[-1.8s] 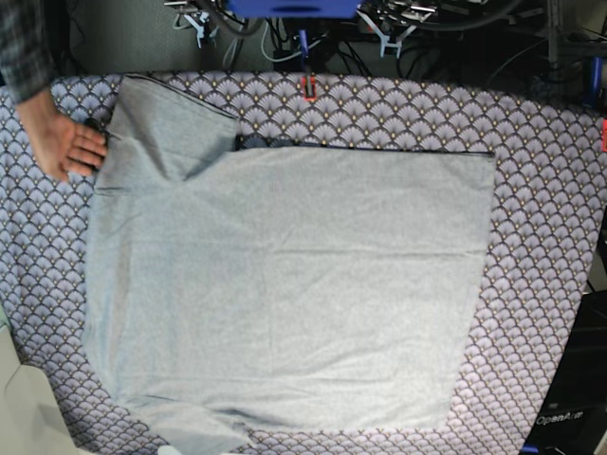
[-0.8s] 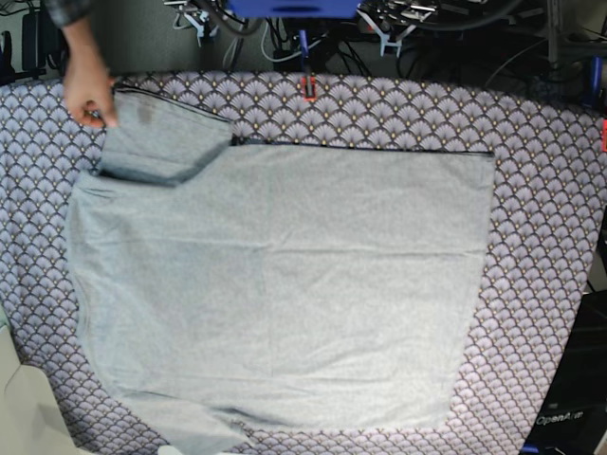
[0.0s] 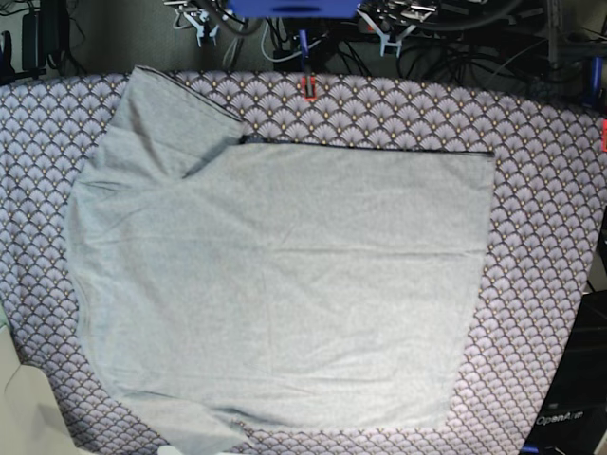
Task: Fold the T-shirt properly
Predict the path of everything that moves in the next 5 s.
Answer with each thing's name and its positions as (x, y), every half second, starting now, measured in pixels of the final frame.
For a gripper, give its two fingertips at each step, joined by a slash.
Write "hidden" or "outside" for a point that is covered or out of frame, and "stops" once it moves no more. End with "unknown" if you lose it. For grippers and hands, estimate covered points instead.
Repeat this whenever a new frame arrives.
robot's left gripper: (380, 14)/(380, 14) (380, 14)/(380, 14) (380, 14)/(380, 14) (380, 14)/(380, 14) (381, 14)/(381, 14) (381, 12)/(381, 12) (390, 13)/(390, 13) (391, 13)/(391, 13) (393, 10)/(392, 10) outside outside
robot's right gripper: outside outside outside outside (223, 0)/(221, 0) (223, 0)/(221, 0) (223, 0)/(221, 0) outside outside (176, 8)/(175, 8) (143, 31)/(141, 31)

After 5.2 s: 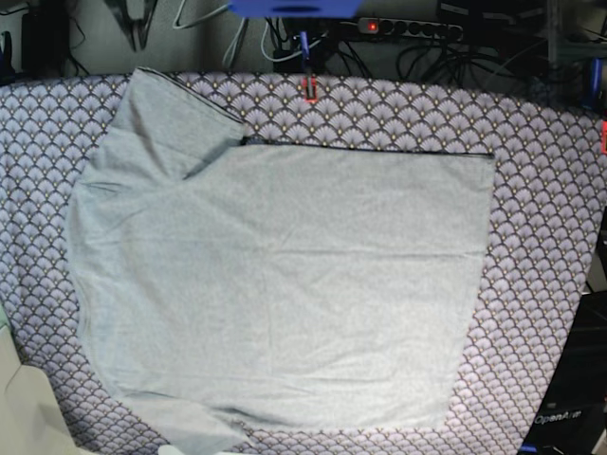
grey T-shirt: (273, 278) (273, 278) (273, 278) (273, 278) (273, 278) (273, 278) (273, 278) (273, 278) (273, 279) (273, 286) (267, 313)
robot's left gripper: outside (504, 114)/(504, 114) (520, 150)/(490, 157) (508, 179)/(481, 187) (482, 169)/(453, 174) (467, 167)/(466, 168) (465, 167)/(464, 168) (465, 169)/(464, 169) (465, 170)/(464, 170) (461, 198)/(460, 198) (483, 268)/(481, 268)
robot's right gripper: (142, 50)/(139, 50) (138, 116)/(135, 116) (210, 121)/(180, 134) (179, 139)/(149, 147) (151, 152)/(120, 157) (122, 155)/(93, 155) (125, 111)/(101, 107) (156, 111)/(133, 108) (141, 117)/(140, 117) (111, 181)/(109, 181) (104, 242)/(102, 242)

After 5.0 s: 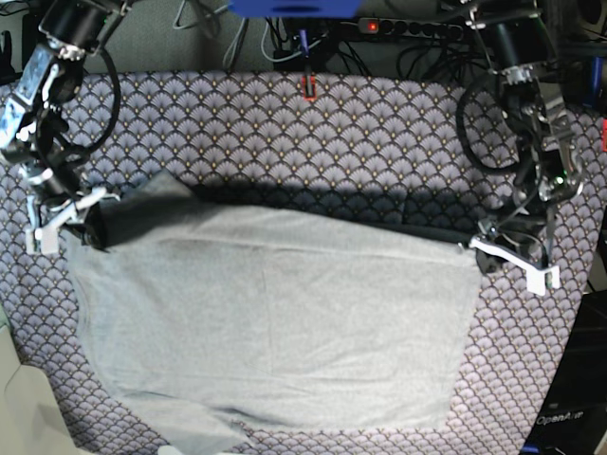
grey T-shirt: (267, 313) (268, 321) (268, 329) (269, 334) stops
robot's left gripper: (483, 268)/(481, 268) (475, 295)/(474, 296) (475, 319)/(473, 319) (473, 332)/(472, 333) (464, 339)/(463, 339) (475, 321)/(454, 331) (476, 295)/(453, 305) (465, 286)/(462, 288) (469, 267)/(469, 267) (469, 252)/(469, 252) (478, 237)/(477, 237)
robot's right gripper: (104, 242)/(102, 242) (121, 294)/(119, 294) (122, 319)/(120, 319) (131, 334)/(129, 333) (129, 337)/(127, 337) (139, 325)/(120, 325) (176, 265)/(157, 270) (217, 248)/(213, 251) (242, 265)/(238, 268) (268, 261)/(264, 265) (250, 332)/(246, 334)

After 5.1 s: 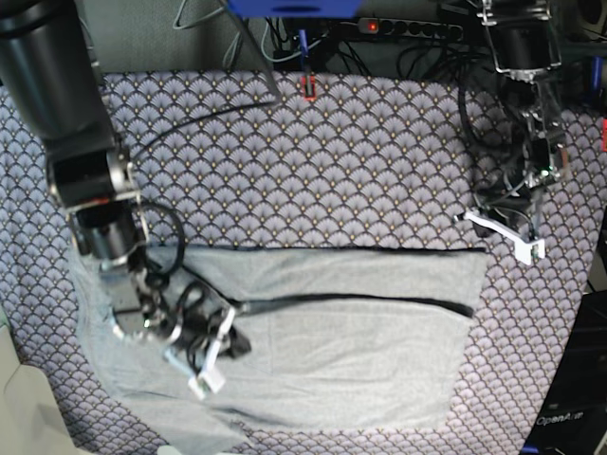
robot's left gripper: (475, 236)/(475, 236) (477, 238)/(477, 238) (477, 237)/(477, 237) (477, 236)/(476, 236) (475, 222)/(475, 222) (475, 230)/(475, 230) (502, 248)/(484, 255) (534, 250)/(516, 259) (529, 242)/(511, 252) (504, 264)/(485, 272) (495, 250)/(477, 260)
robot's right gripper: (248, 352)/(244, 355) (257, 285)/(253, 288) (266, 271)/(263, 274) (240, 290)/(236, 292) (213, 371)/(208, 373) (198, 321)/(193, 324) (80, 266)/(62, 270) (86, 234)/(68, 237) (92, 244)/(75, 244) (100, 247)/(83, 247) (101, 247)/(84, 248)

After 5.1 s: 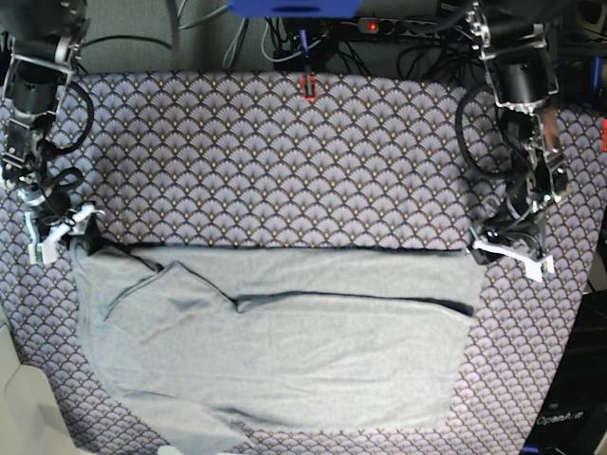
grey T-shirt: (270, 336) (270, 336) (270, 336) (270, 336) (269, 332) (272, 313) (277, 280) (283, 250) (285, 236) (287, 228) (287, 225)
robot's left gripper: (494, 253)/(476, 262) (493, 258)/(476, 268) (489, 257)/(473, 267) (472, 262)/(471, 262) (471, 248)/(469, 249) (494, 236)/(493, 237) (520, 225)/(518, 225) (522, 177)/(520, 177) (537, 162)/(536, 162) (537, 150)/(535, 150) (536, 148)/(535, 148)
robot's right gripper: (101, 247)/(84, 248) (101, 247)/(84, 247) (101, 246)/(84, 246) (97, 241)/(86, 242) (92, 219)/(90, 220) (85, 203)/(83, 203) (78, 169)/(75, 170) (84, 127)/(81, 129) (86, 109)/(83, 111) (86, 96)/(83, 97) (86, 102)/(82, 103)

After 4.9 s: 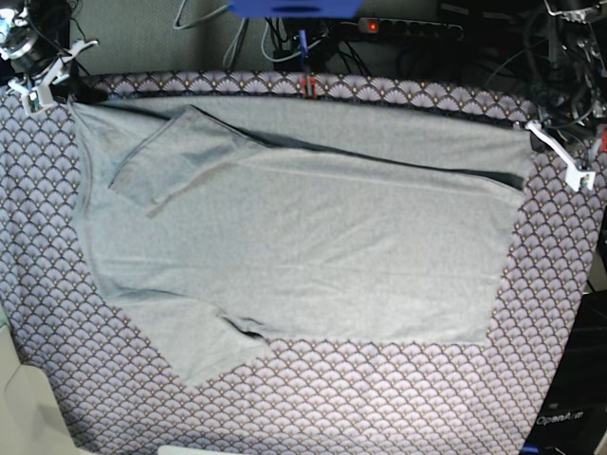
robot's left gripper: (536, 148)/(535, 148) (544, 147)/(529, 147) (552, 139)/(532, 141) (569, 197)/(535, 197) (526, 285)/(490, 283) (482, 304)/(448, 302) (486, 304)/(451, 302) (488, 322)/(454, 329) (497, 324)/(464, 333) (497, 307)/(464, 316) (483, 308)/(464, 313)
robot's right gripper: (85, 99)/(83, 101) (81, 102)/(74, 106) (47, 103)/(40, 105) (31, 169)/(23, 170) (78, 256)/(70, 259) (110, 300)/(87, 305) (129, 286)/(109, 290) (124, 285)/(122, 286) stops

